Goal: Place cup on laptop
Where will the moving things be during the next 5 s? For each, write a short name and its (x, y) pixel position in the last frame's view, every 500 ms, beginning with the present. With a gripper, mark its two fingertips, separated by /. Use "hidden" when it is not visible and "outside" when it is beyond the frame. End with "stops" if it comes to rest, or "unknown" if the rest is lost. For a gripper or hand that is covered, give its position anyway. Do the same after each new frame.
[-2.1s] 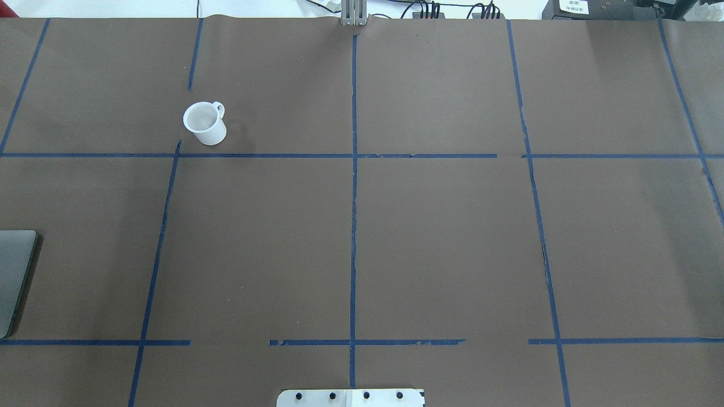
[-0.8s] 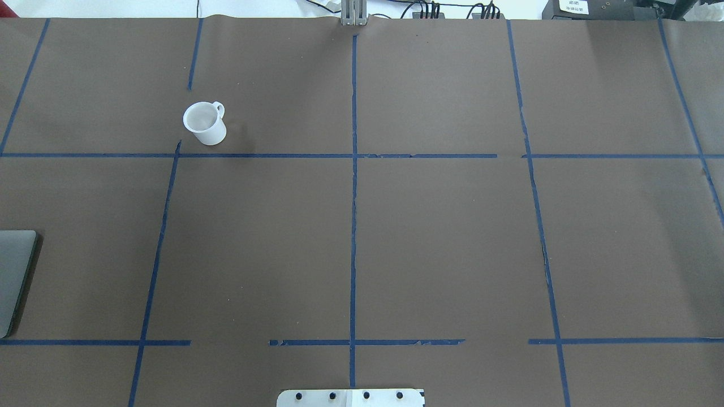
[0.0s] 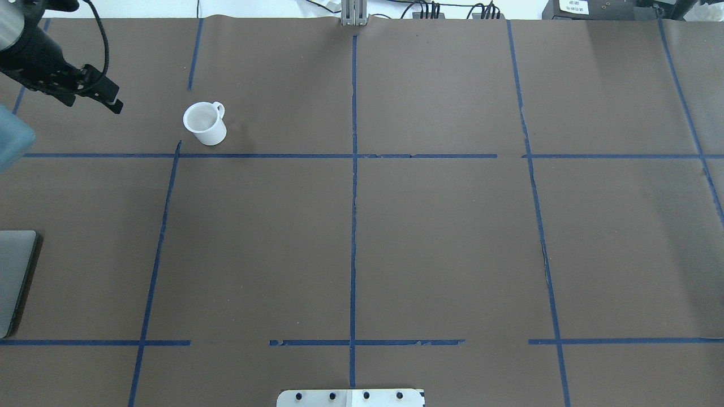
white cup: (205, 123) (205, 123) (205, 123) (205, 123) (205, 123) (205, 123) (206, 125) (206, 126) (182, 115) (114, 117) (49, 136)
robot's left gripper: (74, 101)/(116, 108) (133, 77)/(175, 82) (181, 80)/(219, 81) (192, 91)/(228, 94) (196, 102)/(232, 105) (202, 109)/(235, 112) (210, 112)/(230, 114) (217, 112)/(223, 113) (203, 90)/(209, 91) (144, 75)/(151, 76) (45, 116)/(53, 116)

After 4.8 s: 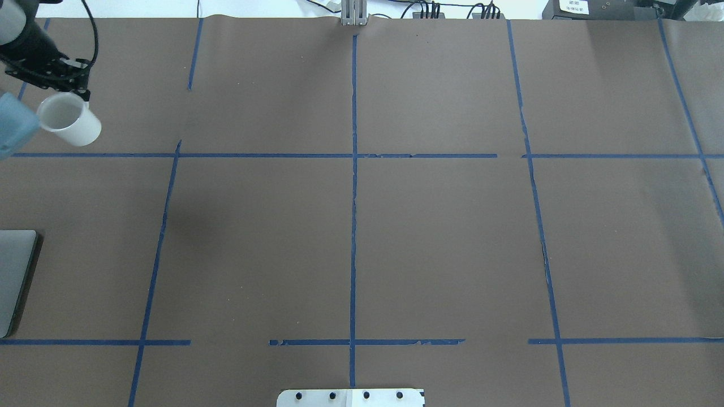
white cup: (69, 119) (9, 169) hidden hidden hidden hidden hidden hidden hidden hidden hidden
robot's left gripper: (83, 96)/(91, 96) outside outside outside outside outside outside outside outside outside outside

